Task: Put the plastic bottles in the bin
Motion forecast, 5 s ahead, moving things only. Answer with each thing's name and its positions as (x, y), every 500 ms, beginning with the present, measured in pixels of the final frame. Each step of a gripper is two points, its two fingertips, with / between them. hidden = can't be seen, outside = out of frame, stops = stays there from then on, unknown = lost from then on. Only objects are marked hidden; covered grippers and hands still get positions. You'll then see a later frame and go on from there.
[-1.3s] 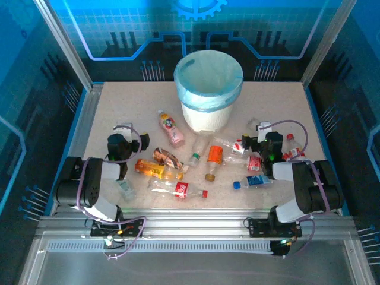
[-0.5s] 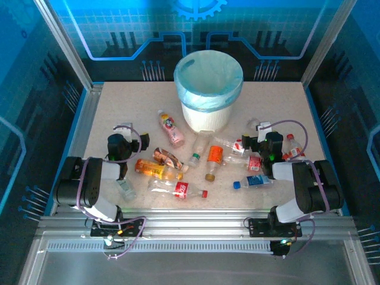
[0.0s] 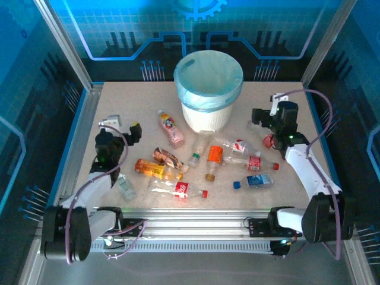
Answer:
clear cola bottle with red label: hidden hidden hidden (296, 158) (296, 158) (297, 156) (300, 150) (303, 145) (289, 129) (265, 112) (239, 93)
robot's left gripper: (115, 124)/(135, 123) (149, 107)/(167, 115) (211, 137)/(220, 155) (238, 146)/(243, 164) (237, 150)/(241, 169) (239, 149)/(242, 168) (241, 149)/(244, 167) (240, 145)/(244, 163) (207, 92)/(219, 106) (185, 96)/(199, 105) (177, 109)/(191, 117)
robot's right gripper: (258, 110)/(280, 111) (284, 134)/(300, 137) (285, 130)/(299, 132) (284, 134)/(297, 136) (284, 135)/(296, 136) (284, 137)/(294, 137) (287, 137)/(294, 138) (296, 128)/(302, 129) (283, 90)/(290, 90) (263, 79)/(270, 78) (227, 55)/(235, 53)

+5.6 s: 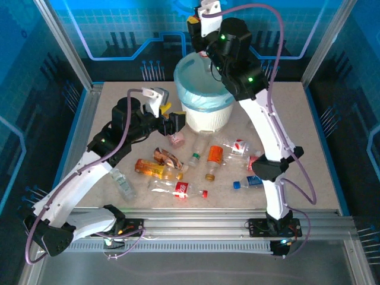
clear cola bottle with red label: (207, 61) (198, 76) hidden hidden hidden hidden hidden hidden hidden hidden hidden
robot's left gripper: (171, 105)/(186, 113) (169, 105)/(184, 113) (169, 105)/(184, 114) (179, 102)/(194, 113) (224, 136)/(235, 152) (244, 146)/(254, 161) (251, 154)/(262, 169) (254, 154)/(264, 169) stops
robot's right gripper: (193, 19)/(201, 16) (183, 52)/(190, 49) (184, 54)/(197, 50) (226, 70)/(241, 68) (281, 146)/(294, 151) (284, 160)/(291, 169) (290, 154)/(294, 165) (288, 152)/(291, 163) (286, 147)/(287, 159) stops

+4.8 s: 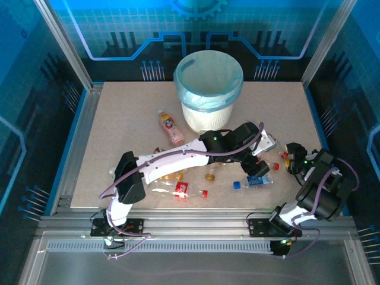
clear cola bottle with red label: (251, 163) (251, 163) (251, 163) (251, 163) (251, 163) (251, 163) (251, 163) (251, 162) (251, 162) (250, 164) (250, 171)
robot's left gripper: (255, 154)/(265, 169) (255, 155)/(265, 170) (256, 154)/(266, 169) (254, 156)/(264, 171) (253, 154)/(263, 169) (250, 150)/(261, 165) (250, 147)/(261, 160) (249, 146)/(260, 159) (249, 146)/(260, 159) (247, 147)/(258, 160) (240, 147)/(252, 159)
robot's right gripper: (286, 146)/(286, 158) (285, 147)/(284, 158) (282, 147)/(280, 157) (281, 146)/(280, 155) (282, 143)/(280, 153) (283, 140)/(281, 150) (286, 137)/(284, 148) (290, 136)/(289, 147) (289, 136)/(288, 144) (291, 137)/(290, 142) (294, 141)/(294, 146)

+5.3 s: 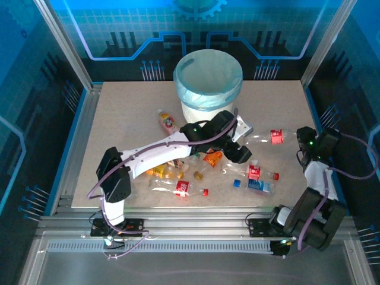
clear cola bottle with red label: (272, 137) (266, 123) (264, 102) (255, 89) (239, 88) (224, 86) (210, 88) stops
robot's left gripper: (237, 142)/(248, 155) (224, 131)/(237, 145) (202, 115)/(217, 128) (192, 119)/(208, 131) (181, 114)/(198, 125) (179, 114)/(197, 124) (180, 116)/(197, 126) (190, 124)/(206, 134) (194, 157)/(208, 168) (179, 162)/(195, 171) (176, 162)/(192, 171)
robot's right gripper: (301, 130)/(302, 135) (296, 108)/(300, 112) (293, 77)/(300, 79) (284, 58)/(292, 59) (244, 28)/(251, 28) (212, 54)/(220, 52) (210, 50)/(227, 46) (231, 93)/(248, 90) (222, 169)/(234, 166) (214, 188)/(227, 192) (214, 189)/(224, 197)

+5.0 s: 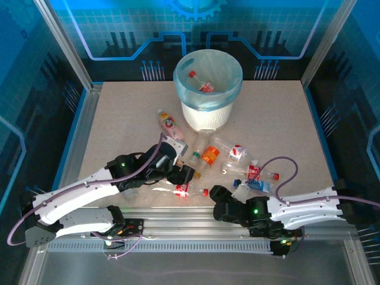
clear cola bottle with red label: (178, 188) (177, 189) (176, 194) (177, 203) (174, 202) (169, 201) (169, 197) (168, 192) (174, 172) (172, 164) (173, 162)
yellow-orange drink bottle: hidden hidden hidden (158, 169) (156, 168) (148, 166) stops
robot's left gripper: (176, 162)/(192, 171) (175, 162)/(191, 171) (174, 164)/(190, 173) (171, 181)/(185, 187) (167, 197)/(180, 204) (162, 200)/(174, 206) (159, 199)/(174, 205) (162, 193)/(172, 198) (168, 169)/(177, 178) (167, 164)/(176, 173) (167, 163)/(176, 173)
robot's right gripper: (214, 189)/(224, 197) (206, 192)/(215, 201) (205, 191)/(215, 200) (203, 190)/(213, 199) (197, 188)/(208, 196) (177, 180)/(185, 188) (180, 178)/(189, 186) (185, 156)/(197, 161) (174, 134)/(190, 130) (178, 141)/(194, 134) (171, 134)/(177, 132)

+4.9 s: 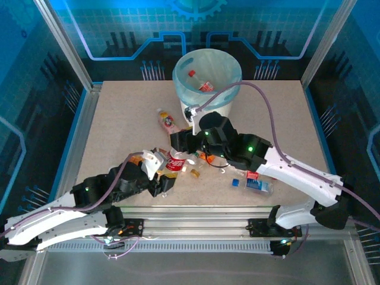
clear cola bottle with red label: (173, 164) (172, 147) (178, 107) (203, 69) (211, 79) (206, 87) stops
robot's left gripper: (168, 164)/(177, 174) (162, 153)/(175, 167) (146, 139)/(167, 157) (141, 141)/(162, 157) (144, 140)/(168, 152) (143, 138)/(167, 146) (143, 141)/(167, 147) (173, 144)/(192, 150) (206, 155)/(219, 166) (226, 165)/(237, 176) (226, 167)/(237, 177)
robot's right gripper: (172, 136)/(181, 133) (168, 122)/(174, 119) (177, 73)/(184, 70) (207, 22)/(216, 20) (202, 55)/(210, 53) (202, 61)/(212, 58) (199, 60)/(211, 57) (237, 101)/(251, 99) (277, 154)/(288, 161) (275, 165)/(282, 177) (271, 163)/(277, 177)

